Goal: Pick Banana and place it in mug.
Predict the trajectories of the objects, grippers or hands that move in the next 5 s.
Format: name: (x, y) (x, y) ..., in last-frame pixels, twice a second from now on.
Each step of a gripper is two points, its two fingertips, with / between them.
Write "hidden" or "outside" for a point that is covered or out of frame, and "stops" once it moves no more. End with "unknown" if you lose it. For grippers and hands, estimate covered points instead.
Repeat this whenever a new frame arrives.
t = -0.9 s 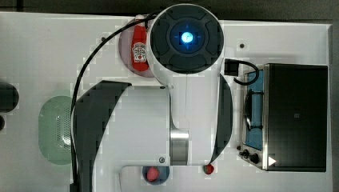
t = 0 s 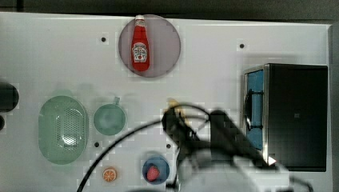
yellow peeled banana: (177, 113) hidden hidden hidden hidden hidden (175, 105) (136, 120) (104, 135) (107, 130) (111, 125)
gripper: (205, 150)/(178, 118) (191, 136)/(169, 121) (189, 117)/(166, 112) (184, 121)/(164, 120) (180, 117)/(170, 116) (186, 115)/(177, 114) (188, 109)/(176, 109) (147, 124)/(134, 122) (95, 141)/(84, 138) (107, 134)/(97, 129) (117, 128)/(103, 120)

